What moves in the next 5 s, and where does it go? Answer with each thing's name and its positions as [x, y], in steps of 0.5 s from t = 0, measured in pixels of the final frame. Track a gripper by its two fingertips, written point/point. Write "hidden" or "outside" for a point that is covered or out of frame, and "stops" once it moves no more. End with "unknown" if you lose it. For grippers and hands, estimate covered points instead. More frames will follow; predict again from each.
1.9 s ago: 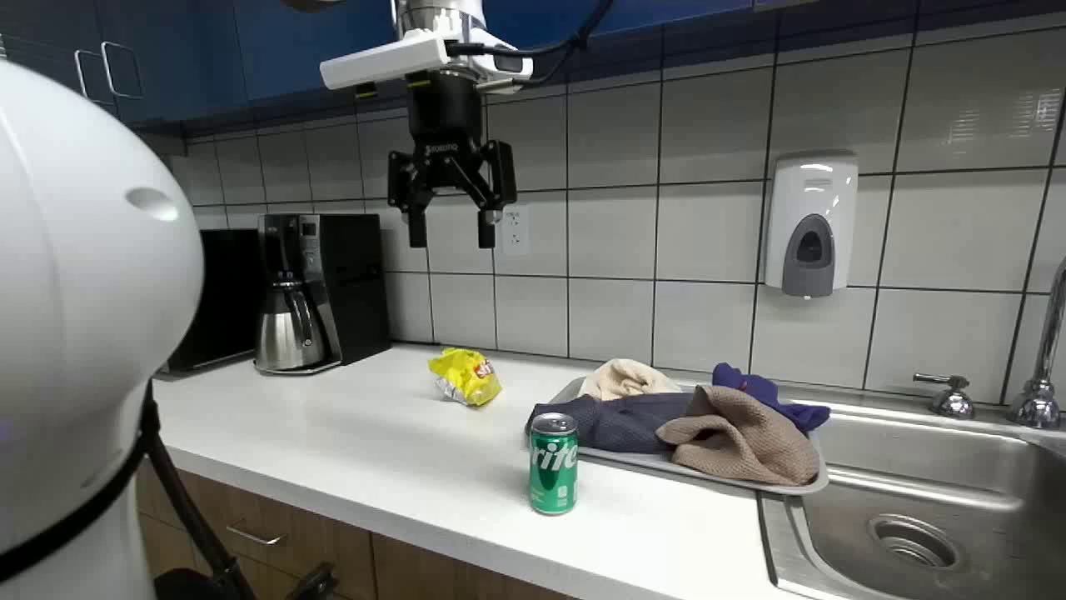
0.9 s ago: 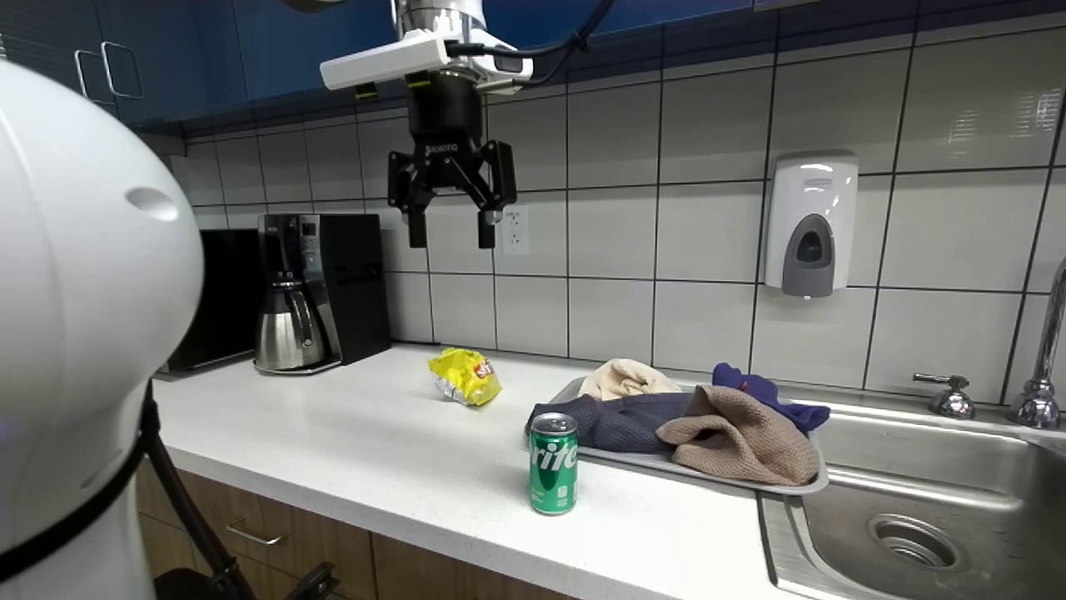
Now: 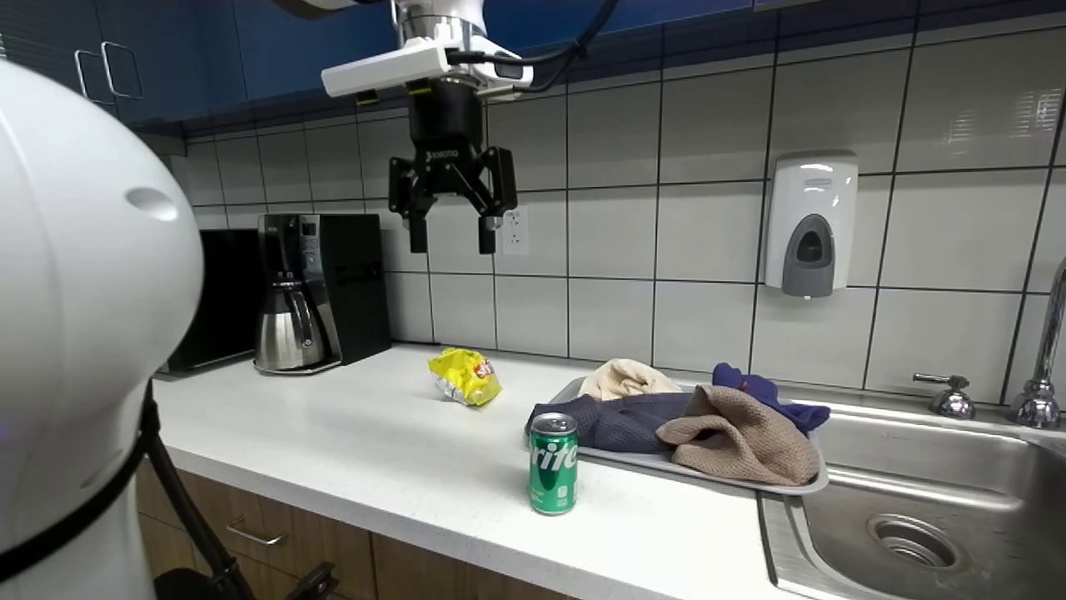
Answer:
gripper: [489, 254]/[424, 253] [510, 265]/[447, 265] [555, 283]/[497, 282] [595, 313]/[546, 306] [631, 339]/[590, 326] [668, 359]/[634, 342] [701, 383]/[669, 364] [727, 405]/[695, 385] [752, 425]/[720, 403] [763, 440]/[731, 416] [759, 446]/[740, 430]

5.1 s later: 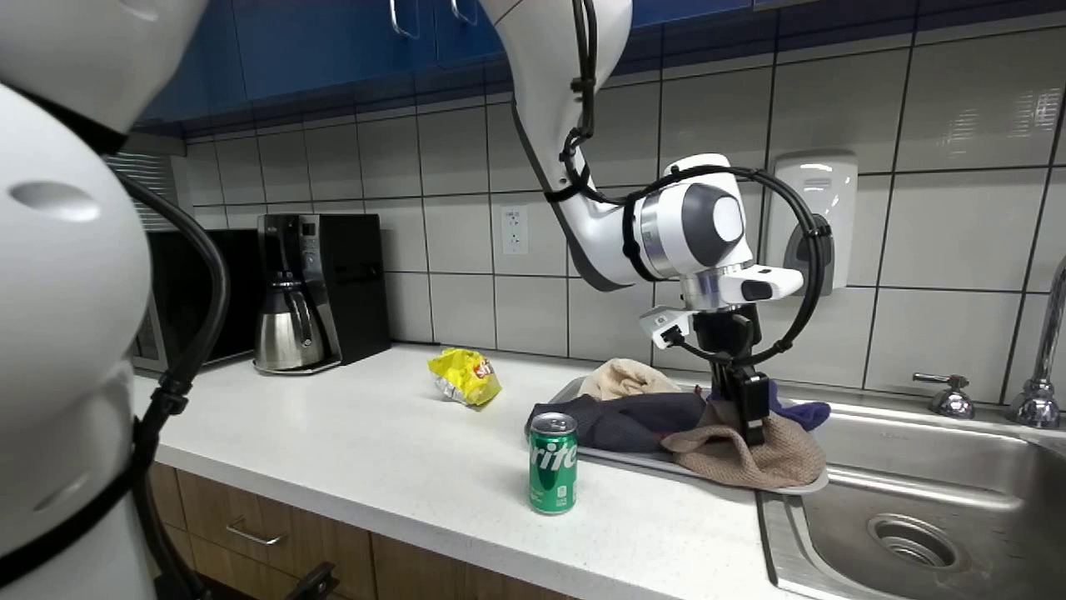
brown towel: [746, 445] [748, 445] [730, 424] [708, 397] [691, 368] [683, 346] [687, 386] [691, 427] stops
navy blue towel: [766, 407] [766, 407] [761, 403] [752, 392] [741, 373] [730, 367] [727, 380] [725, 393] stops
gripper: [758, 445]/[743, 433] [755, 441]/[752, 439] [735, 412]/[733, 411] [708, 366]/[706, 364] [691, 335]/[689, 334] [684, 312]/[682, 311] [678, 311]/[676, 309] [678, 320]/[660, 309] [683, 335]/[657, 317] [689, 360]/[663, 340] [694, 380]/[668, 360]

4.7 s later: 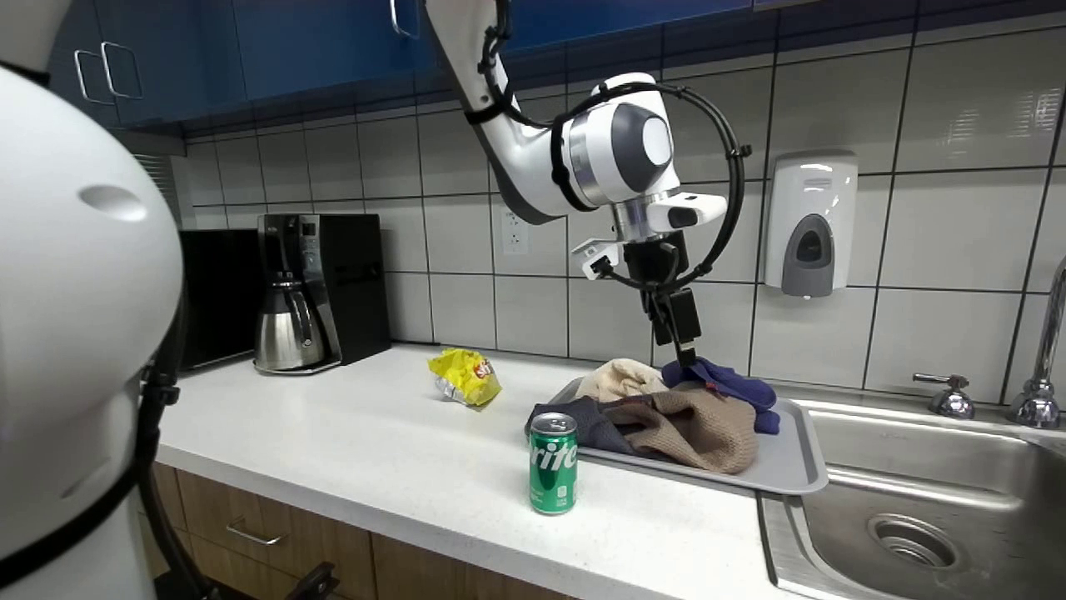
brown towel: [691, 427] [691, 427] [691, 427] [691, 427] [693, 430] [696, 432] [699, 431] [700, 422] [700, 406] [691, 382] [655, 352]
gripper: [691, 366]/[665, 346] [693, 389]/[667, 368] [695, 405]/[671, 383] [699, 420]/[676, 397] [703, 434]/[681, 412] [702, 438]/[692, 427] [700, 433]/[699, 432] [700, 421]/[699, 419] [695, 395]/[693, 394] [683, 361]/[682, 359] [643, 319]/[642, 318]

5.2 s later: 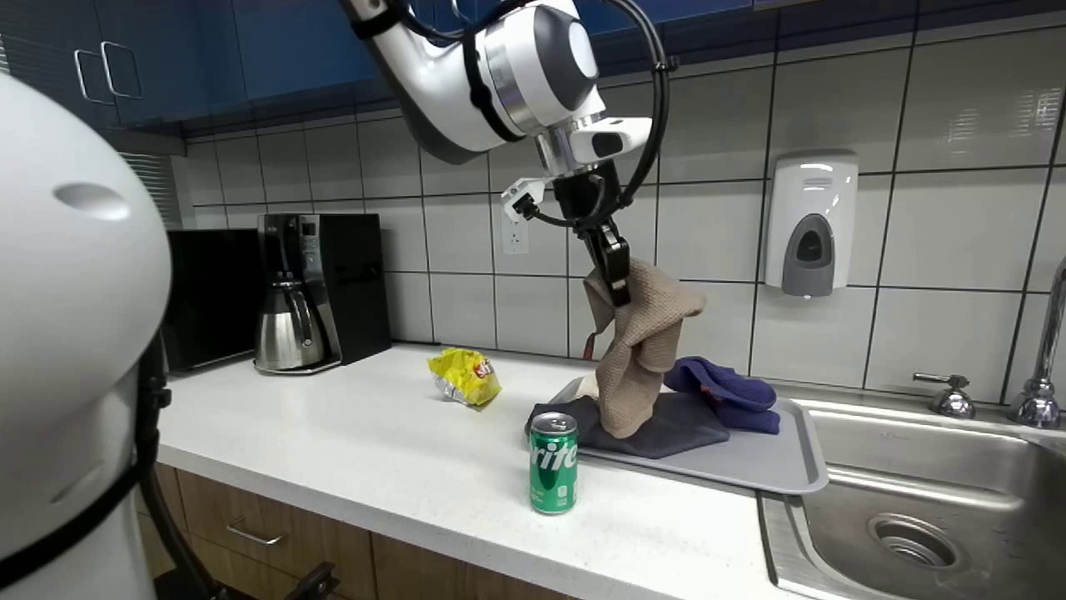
brown towel: [636, 340] [593, 316] [548, 304] [502, 309] [458, 315] [410, 318] [372, 334] [351, 355] [344, 376] [337, 394] [334, 405]
gripper: [623, 304]/[621, 302] [578, 275]/[577, 274] [536, 268]/[534, 267] [492, 277]/[491, 276] [447, 280]/[446, 279] [398, 284]/[397, 283] [357, 300]/[355, 299] [338, 317]/[336, 317] [333, 343]/[331, 343] [333, 366]/[331, 366] [332, 385]/[330, 385]

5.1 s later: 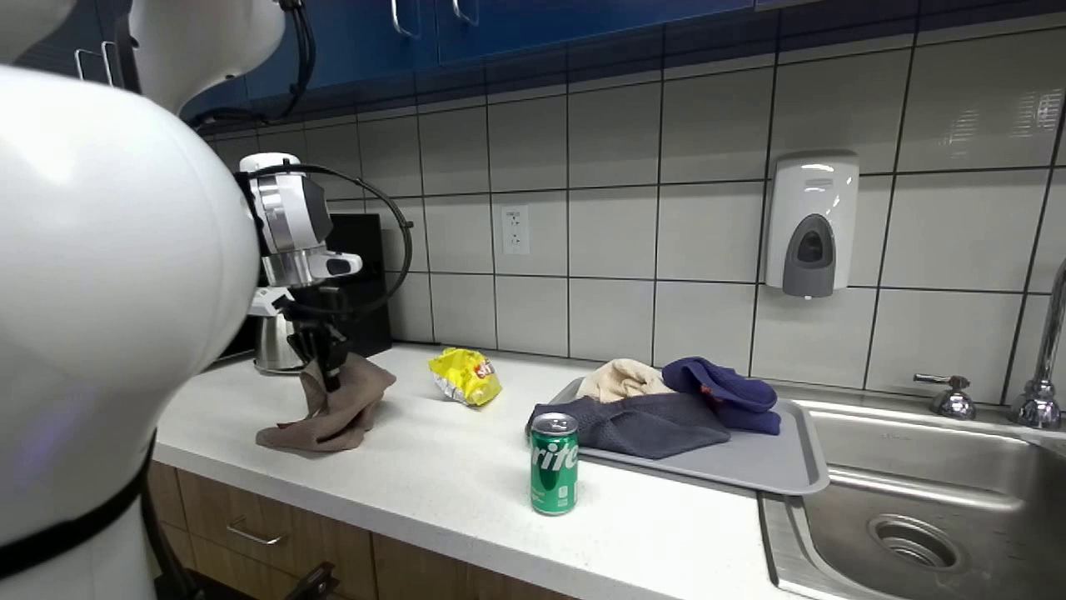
gripper: [333, 387]/[331, 387] [351, 385]/[330, 382] [367, 360]/[332, 355] [389, 333]/[355, 328] [415, 324]/[383, 317] [454, 322]/[423, 314] [500, 325]/[471, 315] [551, 333]/[521, 322] [606, 349]/[574, 335] [645, 358]/[612, 343] [677, 365]/[644, 350]

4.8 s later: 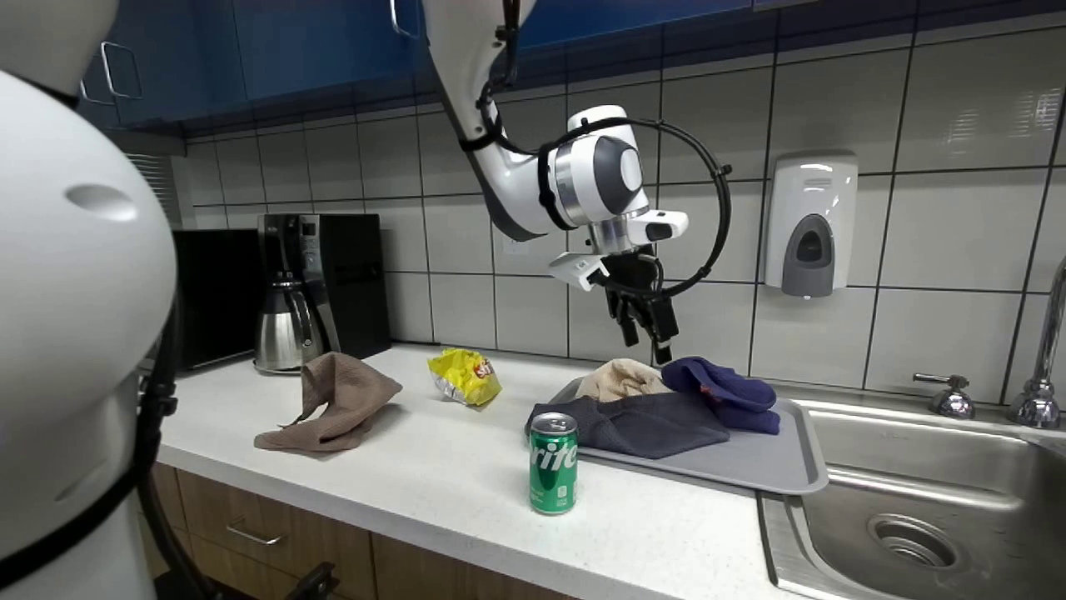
navy blue towel: [725, 395] [725, 395] [725, 396] [726, 398] [730, 400] [732, 401] [733, 398] [729, 390] [710, 376] [686, 358] [657, 336]
gripper: [665, 362]/[632, 347] [693, 370]/[660, 355] [712, 380]/[679, 365] [721, 388]/[690, 372] [721, 401]/[702, 390] [719, 400]/[717, 399] [723, 395]/[720, 393] [716, 378]/[714, 377] [696, 357]/[693, 356] [675, 333]/[672, 332] [647, 313]/[644, 312]

